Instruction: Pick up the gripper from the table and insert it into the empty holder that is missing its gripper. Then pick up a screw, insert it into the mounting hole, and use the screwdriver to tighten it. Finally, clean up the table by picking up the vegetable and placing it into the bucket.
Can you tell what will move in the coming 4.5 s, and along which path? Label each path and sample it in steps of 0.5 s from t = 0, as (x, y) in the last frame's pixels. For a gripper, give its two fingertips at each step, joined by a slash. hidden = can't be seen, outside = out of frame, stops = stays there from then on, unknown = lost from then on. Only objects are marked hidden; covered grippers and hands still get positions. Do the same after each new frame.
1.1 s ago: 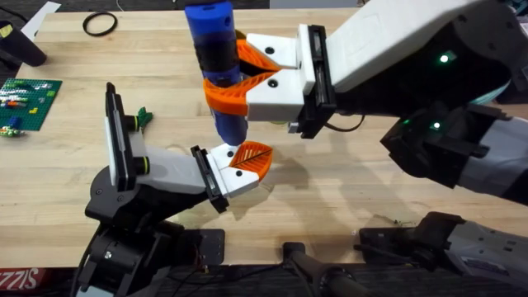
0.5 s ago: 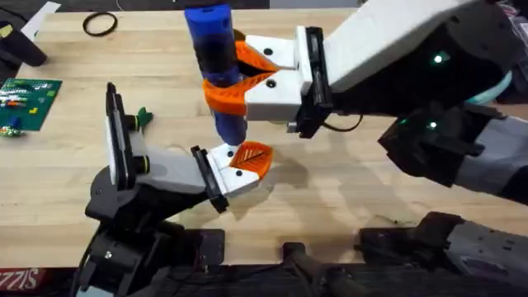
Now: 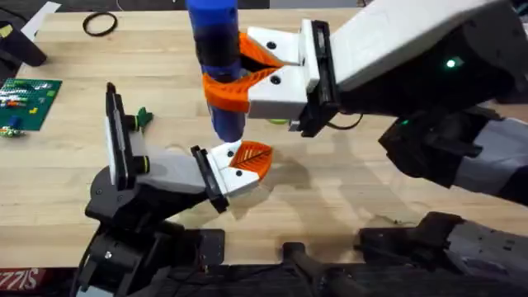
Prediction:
blue and black electric screwdriver: (219, 64) (217, 67) (213, 73) stops
right gripper: (204, 83)/(210, 57) (202, 88)/(208, 62) (199, 95)/(204, 69) (197, 100)/(201, 74) (196, 101)/(201, 74) (196, 100)/(201, 74) (196, 101)/(201, 75) (196, 100)/(201, 75) (196, 97)/(201, 72) (196, 96)/(200, 71)

